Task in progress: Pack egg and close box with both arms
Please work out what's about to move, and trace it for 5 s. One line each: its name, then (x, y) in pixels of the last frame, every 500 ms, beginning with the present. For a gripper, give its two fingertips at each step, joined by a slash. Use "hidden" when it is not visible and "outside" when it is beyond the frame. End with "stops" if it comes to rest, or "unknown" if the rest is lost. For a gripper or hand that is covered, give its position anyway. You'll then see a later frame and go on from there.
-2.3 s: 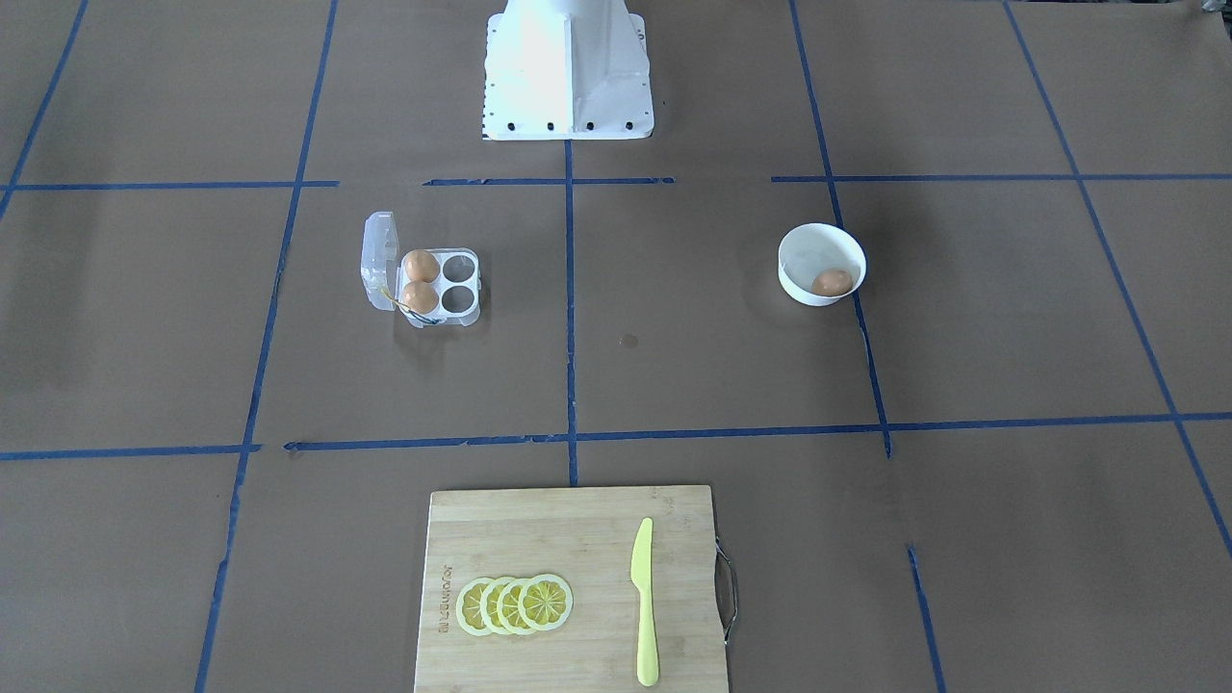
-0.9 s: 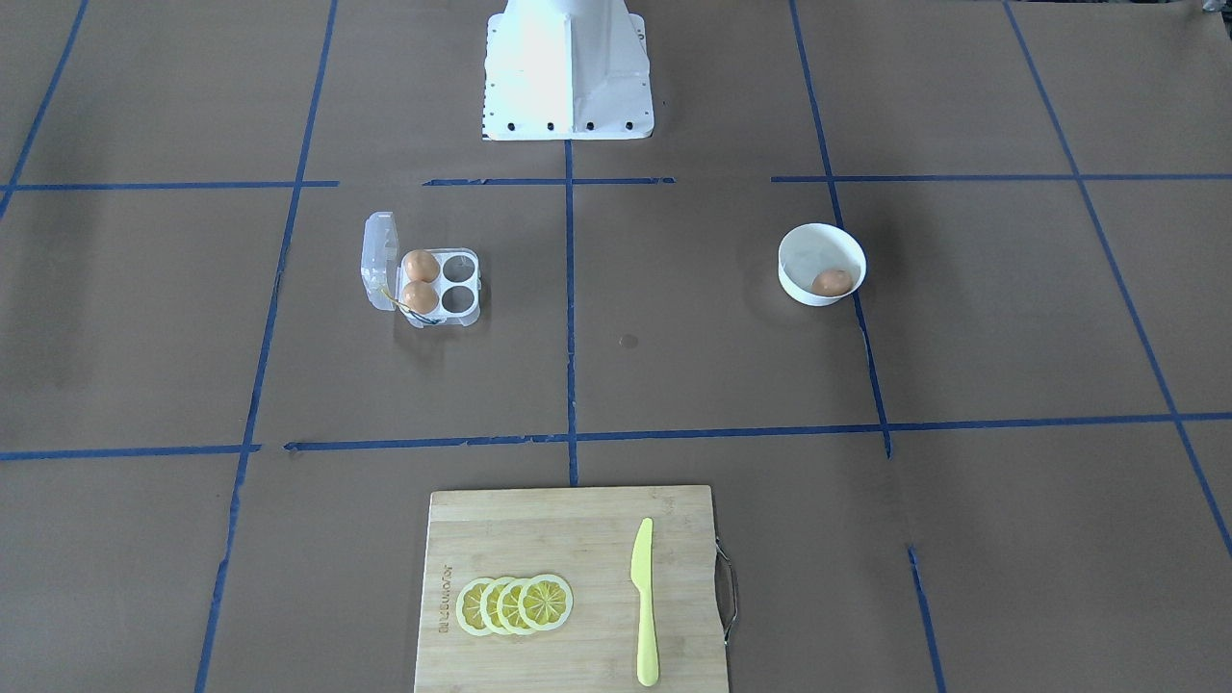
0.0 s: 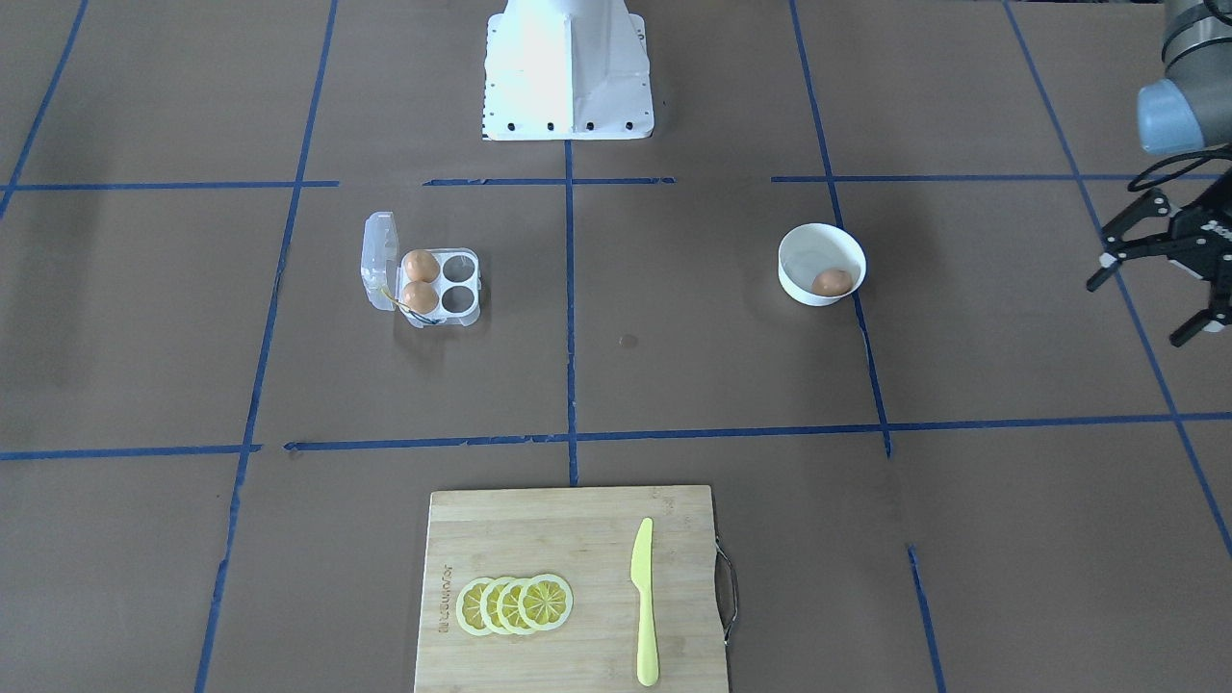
brown egg: (832, 281) (832, 281) (832, 281) (832, 281) (832, 281) (826, 279) (817, 277) (809, 275) stops
robot's left gripper: (1170, 340)/(1090, 290) (980, 313)/(917, 269) (893, 293)/(846, 258) (859, 287)/(816, 254) (848, 285)/(812, 258) (846, 288)/(811, 261) (840, 287)/(809, 263) (825, 288)/(795, 264) stops

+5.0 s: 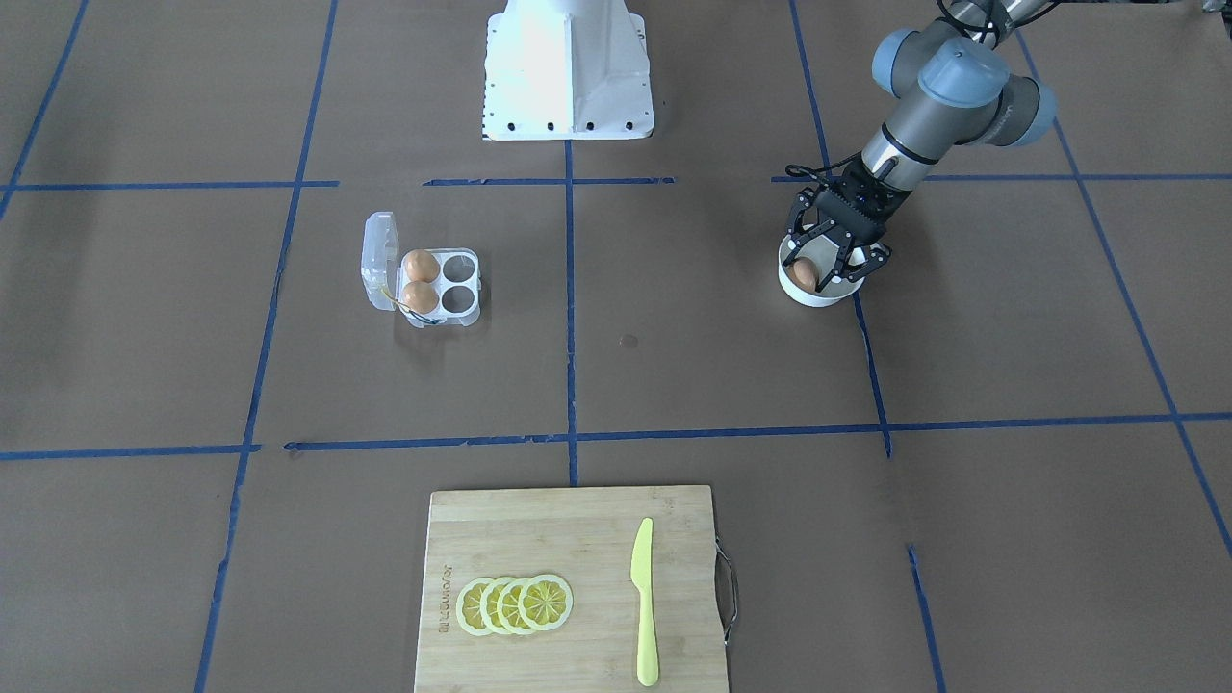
brown egg: (803, 273) (809, 257) (791, 248) (710, 260) (628, 258) (546, 246) (492, 248) (461, 260) (442, 269) (453, 265) (458, 264)
robot's left gripper: (817, 288)/(789, 266) (821, 271)/(794, 248) (820, 258)/(791, 231) (735, 277)/(708, 246) (644, 273)/(620, 238) (563, 257)/(541, 223) (485, 261)/(465, 230) (457, 279)/(438, 249) (456, 282)/(436, 253) (474, 278)/(455, 250) (472, 274)/(453, 246)

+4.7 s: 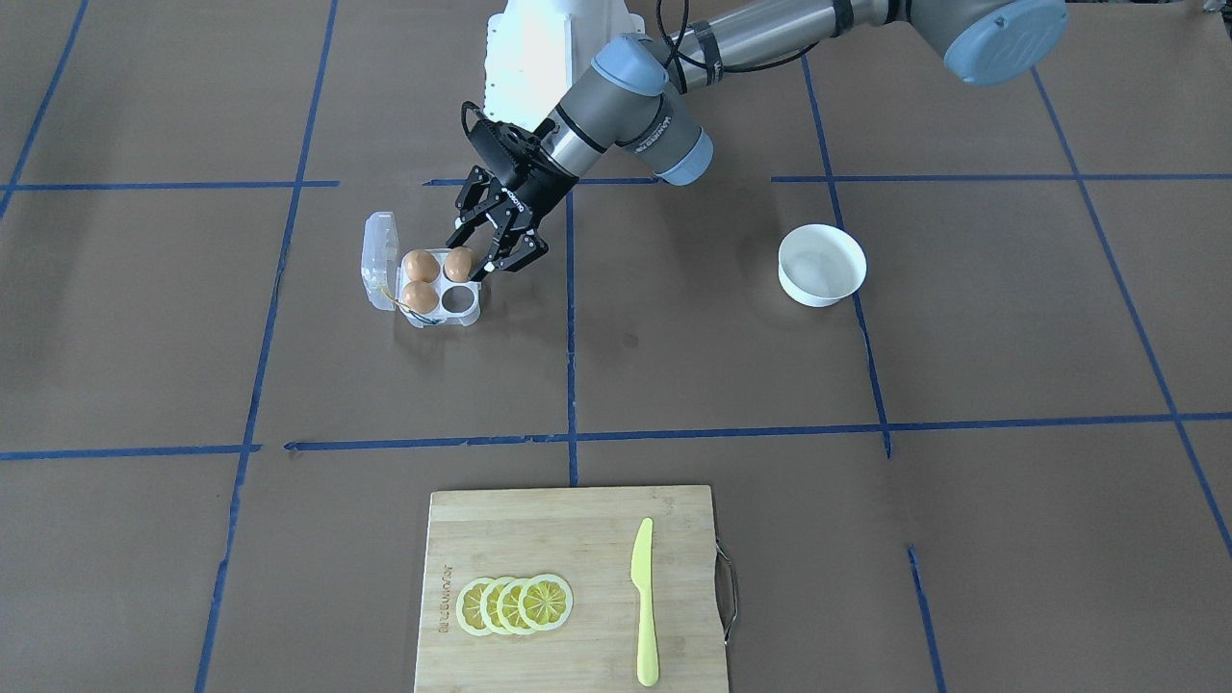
robot's left gripper: (474, 276)/(455, 248) (471, 274)/(451, 244) (476, 276)/(447, 232) (469, 269)/(437, 220) (513, 288)/(474, 237) (700, 325)/(640, 280) (957, 373)/(870, 342) (1211, 382)/(1117, 359) outside outside outside
robot's right gripper: outside outside outside outside outside outside outside outside outside outside (33, 250)/(5, 257)

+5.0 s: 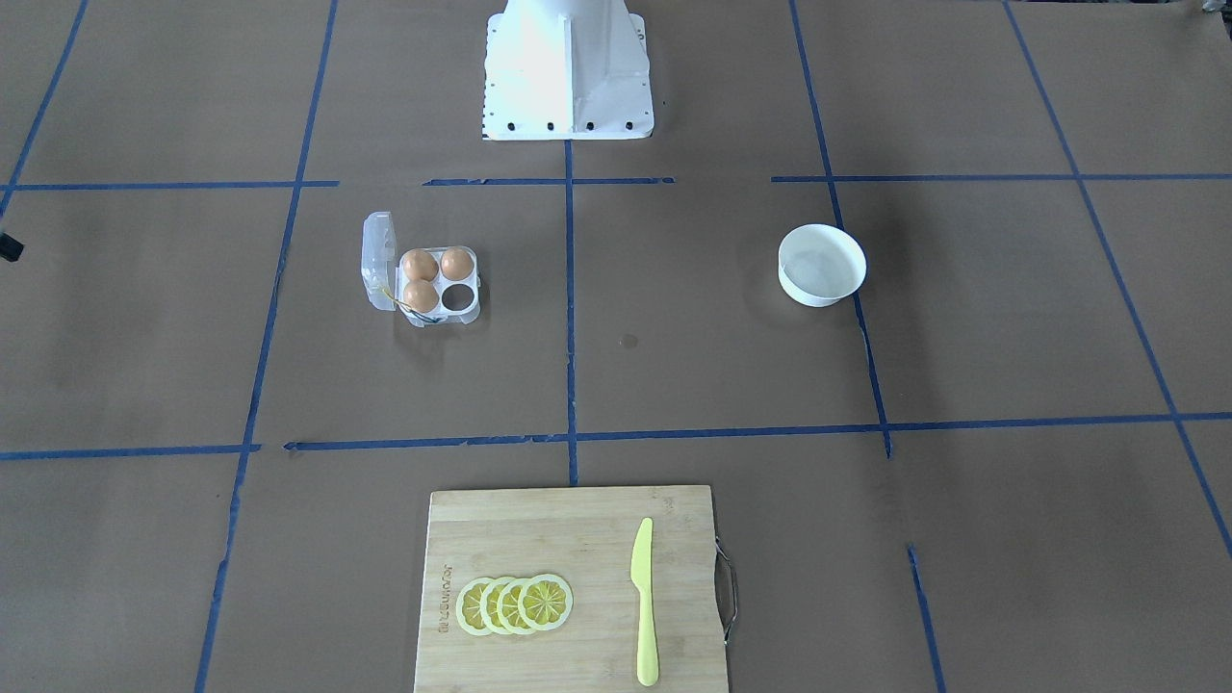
robot's right gripper: (33, 250)/(5, 257) (169, 262)/(169, 262) (328, 258)/(328, 258) (399, 248)/(399, 248) (358, 273)/(358, 273) (203, 301)/(203, 301) (17, 283)/outside outside outside outside outside

